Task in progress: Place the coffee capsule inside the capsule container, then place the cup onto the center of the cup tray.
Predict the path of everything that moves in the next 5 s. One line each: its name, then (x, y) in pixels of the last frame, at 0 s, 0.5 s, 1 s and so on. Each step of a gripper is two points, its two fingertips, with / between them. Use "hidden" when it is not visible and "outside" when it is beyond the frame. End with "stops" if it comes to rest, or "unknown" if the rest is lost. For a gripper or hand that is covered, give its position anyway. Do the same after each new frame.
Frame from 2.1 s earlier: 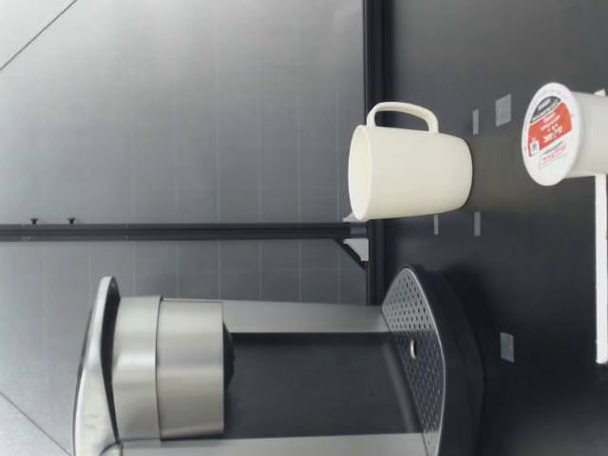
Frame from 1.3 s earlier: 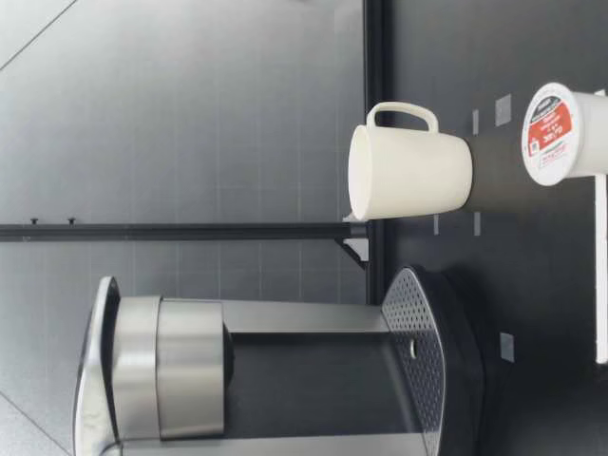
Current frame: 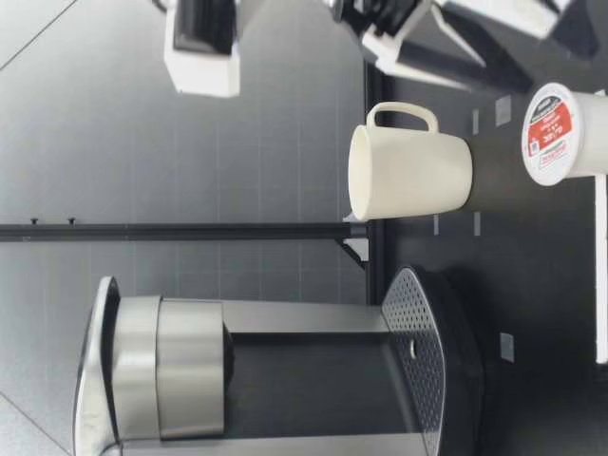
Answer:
white coffee capsule: (571, 134) (571, 134) (571, 134) (567, 136) (537, 133) (477, 115) (439, 98) (418, 84) (413, 87) (408, 89) (404, 92)
silver coffee machine lid: (117, 369) (117, 369) (117, 369) (117, 369) (117, 369) (117, 369) (117, 369) (116, 369) (113, 369) (110, 369) (89, 370)
robot's left gripper: outside outside outside outside outside (149, 382)/(150, 383) (127, 346)/(133, 346) (138, 337)/(145, 337) (121, 337)/(128, 337) (102, 342)/(109, 341) (25, 367)/(33, 365)
robot's right gripper: (590, 49)/(502, 95) (595, 104)/(505, 137) (598, 127)/(508, 153) (575, 139)/(515, 155) (454, 146)/(421, 157) (403, 114)/(389, 122) (394, 90)/(380, 105) (372, 74)/(363, 92) (366, 78)/(358, 95) (364, 79)/(357, 96) (358, 82)/(352, 98)

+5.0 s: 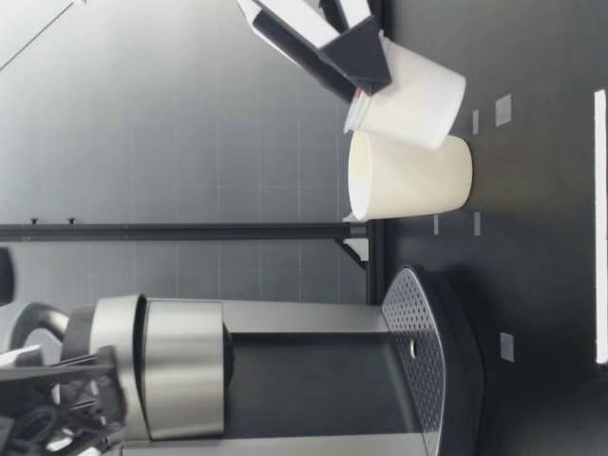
white coffee capsule: (404, 92) (396, 99) (351, 121) (280, 152) (127, 173) (3, 184) (34, 258) (65, 292) (89, 311) (103, 320) (112, 323)
silver coffee machine lid: (89, 370) (73, 373) (57, 380) (46, 386) stops
robot's left gripper: (25, 367)/(33, 365) (7, 400)/(14, 398) outside outside outside outside outside outside outside outside outside
robot's right gripper: (358, 82)/(352, 98) (349, 86)/(345, 102) (319, 107)/(320, 121) (229, 129)/(243, 143) (78, 144)/(113, 153) outside (3, 243)/(16, 216) (36, 290)/(42, 259) (68, 307)/(69, 275) (87, 315)/(85, 283) (102, 329)/(98, 294)

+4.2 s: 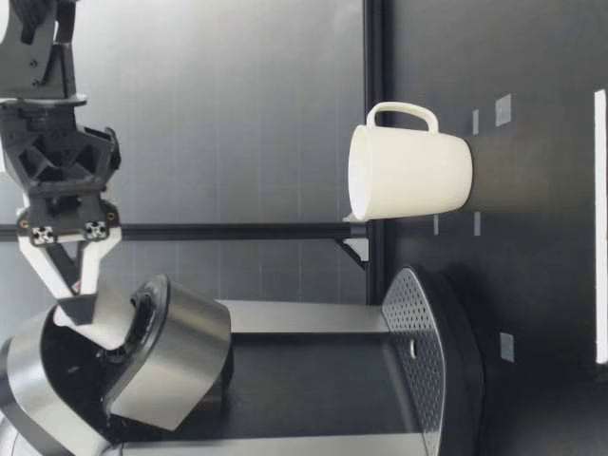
white coffee capsule: (98, 317) (107, 321) (116, 325) (123, 328) (123, 328) (123, 328) (123, 328) hidden hidden hidden hidden
silver coffee machine lid: (46, 386) (46, 386) (46, 386) (46, 386) (46, 386) (46, 386) (54, 383) (89, 371) (100, 369) (117, 369) (117, 369)
robot's left gripper: outside outside outside outside outside outside outside (22, 427)/(21, 424) (45, 386)/(44, 384) (89, 359)/(88, 357) outside
robot's right gripper: (75, 310)/(74, 278) (94, 318)/(91, 286) (101, 337)/(95, 290) (95, 331)/(91, 284) outside/(10, 224) outside outside outside outside outside (11, 121)/(24, 108)

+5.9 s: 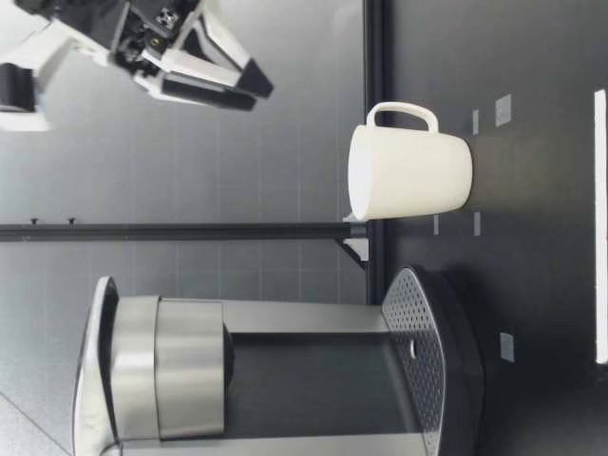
cream mug: (409, 167) (409, 167) (409, 167) (409, 167) (400, 183) (377, 222) (355, 261) (345, 294) (352, 314) (355, 325) (359, 329)
robot's right gripper: (262, 90)/(243, 106) (324, 95)/(313, 109) (349, 103)/(336, 115) (377, 119)/(359, 131) (387, 121)/(376, 128) (381, 125)/(378, 127) (320, 184)/(318, 184) (314, 252)/(312, 251) (329, 268)/(326, 267) (329, 278)/(326, 277) (330, 287)/(328, 285)

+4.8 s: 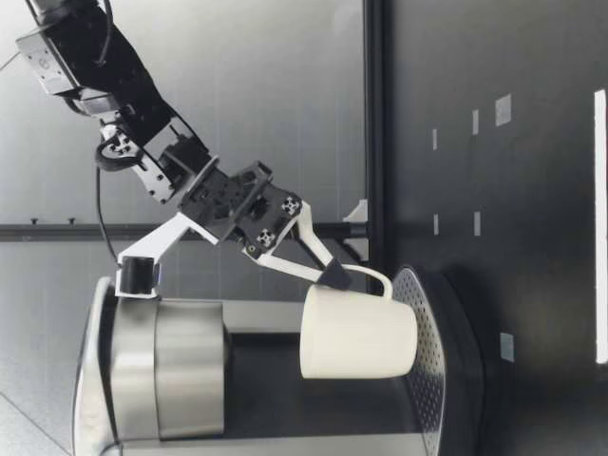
robot's left gripper: outside outside outside outside (27, 415)/(27, 412) (76, 388)/(77, 385) (85, 381)/(86, 378) (95, 384)/(96, 381) (84, 374)/(85, 371) (61, 345)/(62, 342) (82, 350)/(83, 347)
robot's right gripper: (335, 284)/(333, 283) (339, 287)/(332, 284) (333, 287)/(321, 282) (330, 246)/(317, 243) (273, 202)/(266, 198) (230, 197)/(235, 195) (225, 187)/(229, 185) (229, 185)/(232, 183) (235, 182)/(237, 181) (240, 181)/(240, 179) (234, 180)/(235, 178)

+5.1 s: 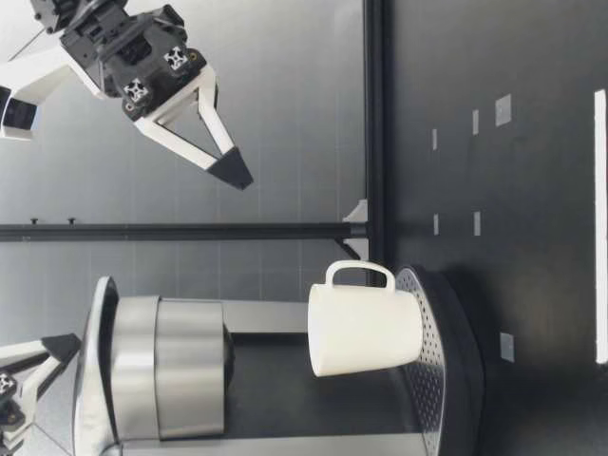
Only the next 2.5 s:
robot's left gripper: (88, 351)/(89, 349) (90, 353)/(91, 350) (100, 355)/(101, 352) (98, 351)/(99, 349) (44, 338)/(44, 335) outside
robot's right gripper: (234, 180)/(235, 178) (234, 180)/(235, 178) (242, 176)/(242, 174) (242, 176)/(243, 174) (243, 175)/(244, 173) (177, 163)/(181, 160)

